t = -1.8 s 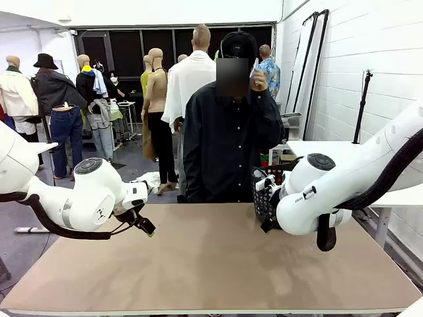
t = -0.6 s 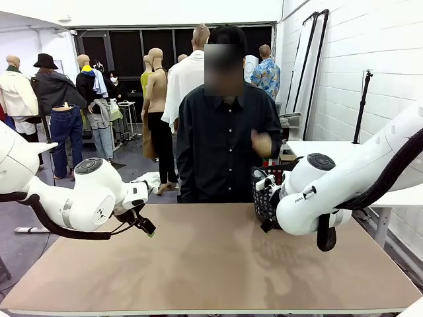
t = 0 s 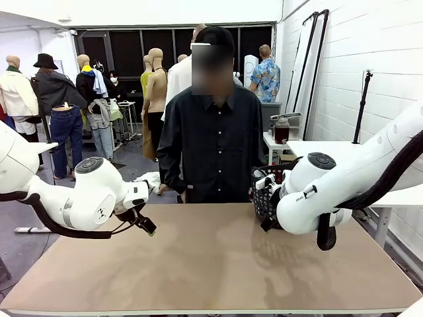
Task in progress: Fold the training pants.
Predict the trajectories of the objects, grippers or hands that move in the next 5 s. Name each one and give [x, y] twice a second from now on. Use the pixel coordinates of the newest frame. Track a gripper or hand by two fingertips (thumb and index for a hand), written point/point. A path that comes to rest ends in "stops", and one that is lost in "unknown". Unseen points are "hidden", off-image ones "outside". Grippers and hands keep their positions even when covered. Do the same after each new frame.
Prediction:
gray training pants: [280, 195] [280, 195] [280, 195] [280, 195] [280, 195] [280, 195] [280, 195] [282, 190] [251, 149] [211, 98] [197, 97]
hand on the left: [192, 187]/[185, 203] [196, 201]/[186, 205] outside outside outside [262, 158]/[268, 158] [277, 183]/[282, 185] [288, 184]/[286, 188] [246, 134]/[243, 134] [191, 72]/[189, 67] [174, 61]/[173, 56]
hand on the right: [250, 190]/[251, 199] [242, 201]/[249, 203] outside outside outside outside outside outside outside outside outside
robot's left gripper: [152, 234]/[135, 223] [152, 220]/[134, 210] [151, 203]/[131, 193] [148, 198]/[127, 189] [147, 192]/[126, 183] stops
robot's right gripper: [282, 219]/[265, 230] [287, 202]/[269, 213] [289, 187]/[271, 198] [289, 177]/[271, 188] [289, 171]/[270, 182] stops

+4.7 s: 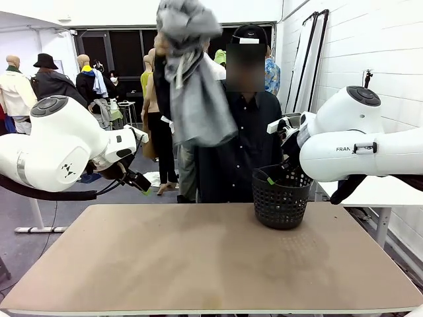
gray training pants: [196, 78] [197, 109] [199, 140] [201, 172] [200, 172] [199, 173] [199, 173] [209, 170] [208, 189] [200, 173] [188, 132]
hand on the left: [169, 48]/[167, 41] [178, 71]/[177, 65] [187, 94]/[187, 90] [196, 117]/[198, 114] [200, 117]/[202, 118] [204, 117]/[206, 119] [208, 120]/[210, 123] [188, 157]/[184, 166] [176, 149]/[175, 158] [168, 127]/[165, 134] [141, 59]/[137, 68]
hand on the right: outside outside outside [228, 120]/[220, 139] [214, 130]/[211, 136] [211, 127]/[208, 134] [213, 123]/[210, 130] [221, 108]/[219, 110] [241, 155]/[241, 161] [236, 127]/[236, 135] [236, 50]/[236, 59]

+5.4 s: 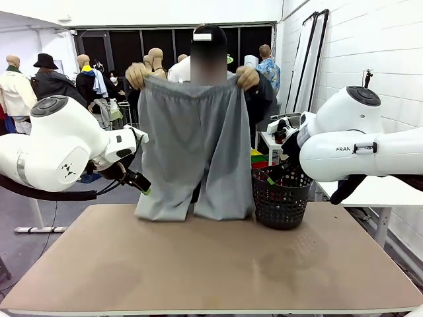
gray training pants: [195, 151] [196, 140] [196, 145] [196, 151] [200, 156] [205, 157] [208, 155] [209, 152] [205, 151] [197, 147] [183, 131]
hand on the left: [149, 73]/[144, 87] [144, 56]/[139, 66] [149, 62]/[145, 71] [156, 72]/[153, 80] [174, 84]/[175, 87] [197, 94]/[201, 91] [197, 97]/[202, 95] [189, 93]/[191, 99] [187, 87]/[187, 97] [191, 77]/[190, 84] [194, 46]/[194, 51]
hand on the right: [237, 73]/[238, 83] [239, 69]/[239, 82] [235, 77]/[239, 88] [231, 83]/[230, 93] [222, 87]/[216, 96] [211, 90]/[209, 99] [212, 91]/[209, 99] [220, 90]/[217, 99] [218, 89]/[215, 97] [210, 102]/[205, 108] [209, 168]/[203, 176]

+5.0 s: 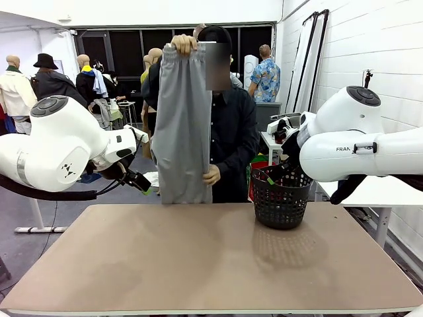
gray training pants: [183, 131] [182, 124] [182, 120] [187, 128] [191, 135] [195, 142] [194, 149] [193, 152] [193, 151] [196, 149] [208, 151]
hand on the left: [194, 46]/[194, 51] [186, 33]/[187, 37] [182, 26]/[182, 29] [193, 40]/[189, 47] [205, 54]/[196, 65] [182, 74]/[180, 82] [188, 85]/[184, 92] [197, 92]/[191, 99] [200, 94]/[197, 102] [208, 92]/[207, 100] [217, 96]/[216, 106]
hand on the right: [209, 168]/[203, 176] [213, 179]/[207, 187] [216, 176]/[210, 184] [212, 119]/[205, 124] [208, 62]/[200, 65] [208, 79]/[202, 84] [207, 86]/[199, 90] [213, 109]/[207, 112] [232, 158]/[232, 163] outside outside

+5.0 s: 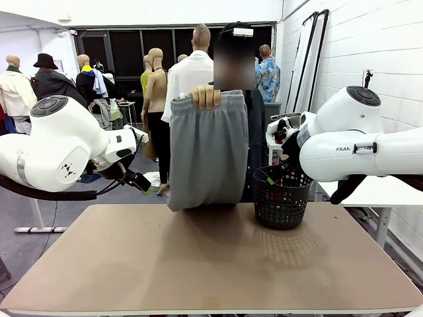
hand on the left: [217, 96]/[216, 106] [219, 104]/[217, 114] [219, 104]/[217, 114] [219, 104]/[216, 115] [219, 105]/[217, 115] [219, 105]/[217, 116] [219, 105]/[216, 116] [220, 106]/[217, 117] [221, 106]/[219, 116] [225, 108]/[223, 118] [226, 108]/[224, 118]
robot's left gripper: [147, 192]/[126, 182] [147, 192]/[126, 182] [147, 192]/[126, 182] [146, 191]/[128, 178] [139, 193]/[131, 175] [137, 191]/[130, 173] [140, 186]/[133, 168] [149, 181]/[145, 163] [154, 182]/[155, 164] [155, 181]/[155, 163] [166, 181]/[167, 162]
robot's right gripper: [289, 170]/[271, 181] [289, 170]/[271, 181] [289, 170]/[271, 181] [286, 167]/[270, 181] [275, 162]/[266, 179] [275, 162]/[266, 180] [270, 162]/[263, 181] [261, 157]/[257, 176] [258, 154]/[255, 172] [258, 152]/[255, 170] [251, 149]/[247, 166]

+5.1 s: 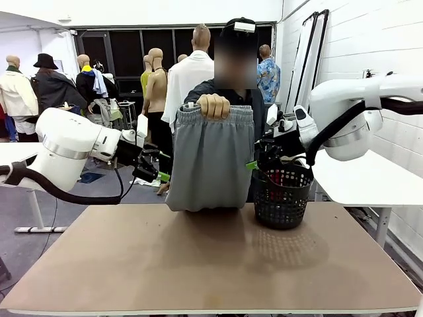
hand on the left: [227, 108]/[225, 118] [227, 109]/[224, 119] [227, 109]/[224, 119] [226, 108]/[224, 118] [225, 107]/[223, 117] [224, 106]/[222, 116] [224, 105]/[222, 115] [225, 105]/[223, 115] [226, 105]/[224, 115] [238, 102]/[225, 115] [240, 103]/[223, 117]
robot's left gripper: [168, 179]/[169, 161] [174, 172]/[173, 154] [178, 169]/[179, 151] [183, 163]/[184, 146] [188, 159]/[188, 143] [190, 155]/[189, 139] [191, 146]/[189, 132] [193, 142]/[190, 128] [196, 143]/[193, 130] [201, 139]/[199, 129] [201, 137]/[200, 134]
robot's right gripper: [250, 149]/[247, 166] [248, 151]/[245, 166] [246, 148]/[243, 164] [244, 144]/[241, 160] [242, 140]/[239, 155] [239, 136]/[236, 151] [237, 130]/[235, 145] [236, 131]/[234, 146] [233, 127]/[231, 140] [231, 130]/[229, 140] [228, 133]/[227, 137]

